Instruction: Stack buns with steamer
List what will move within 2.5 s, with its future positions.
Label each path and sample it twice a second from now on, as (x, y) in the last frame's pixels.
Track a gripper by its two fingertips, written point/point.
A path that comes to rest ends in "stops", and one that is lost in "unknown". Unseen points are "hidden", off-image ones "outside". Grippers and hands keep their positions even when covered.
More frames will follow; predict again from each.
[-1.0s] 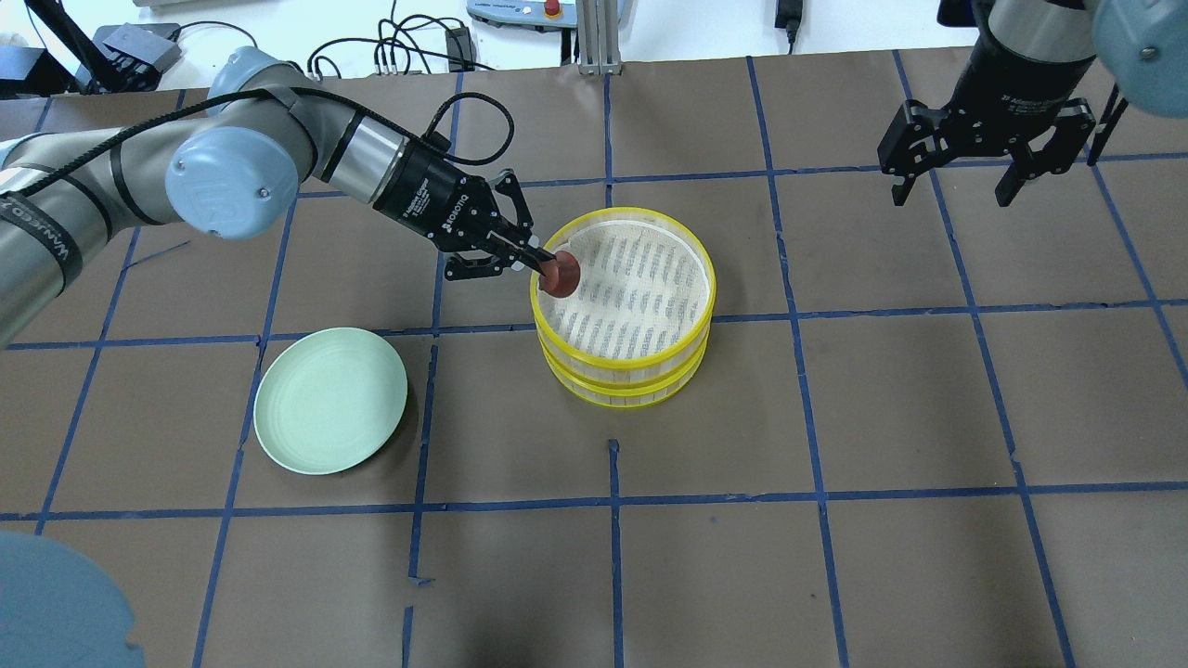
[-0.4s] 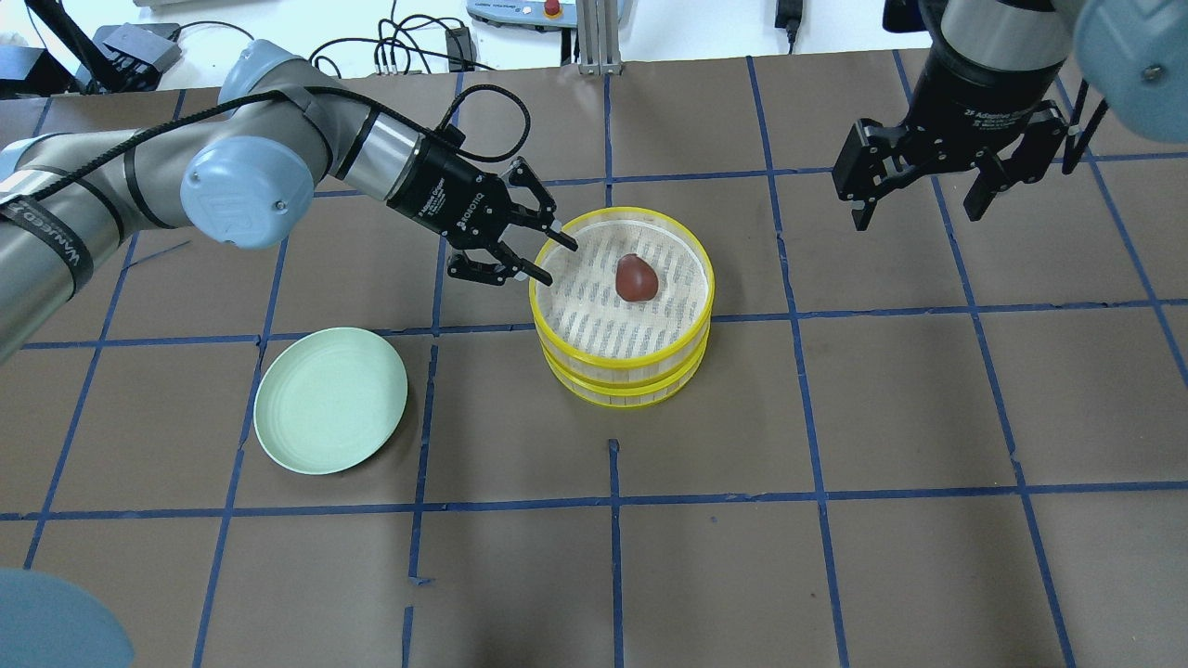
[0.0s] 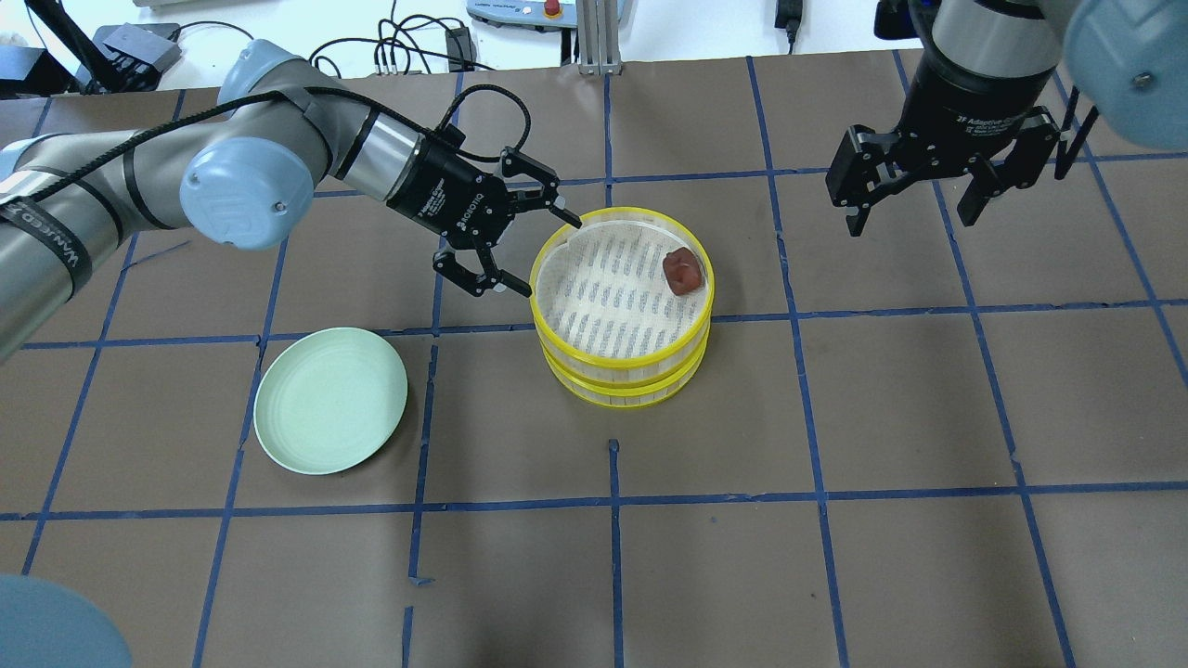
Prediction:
robot's left gripper: (533, 286)/(576, 226) (461, 295)/(520, 251) (352, 274)/(434, 257) (293, 264)/(392, 256) stops
robot's right gripper: (855, 229)/(958, 220) (849, 223)/(952, 213) (836, 199)/(940, 188) (805, 186)/(911, 168) (800, 167)/(904, 158) (796, 168)/(900, 161)

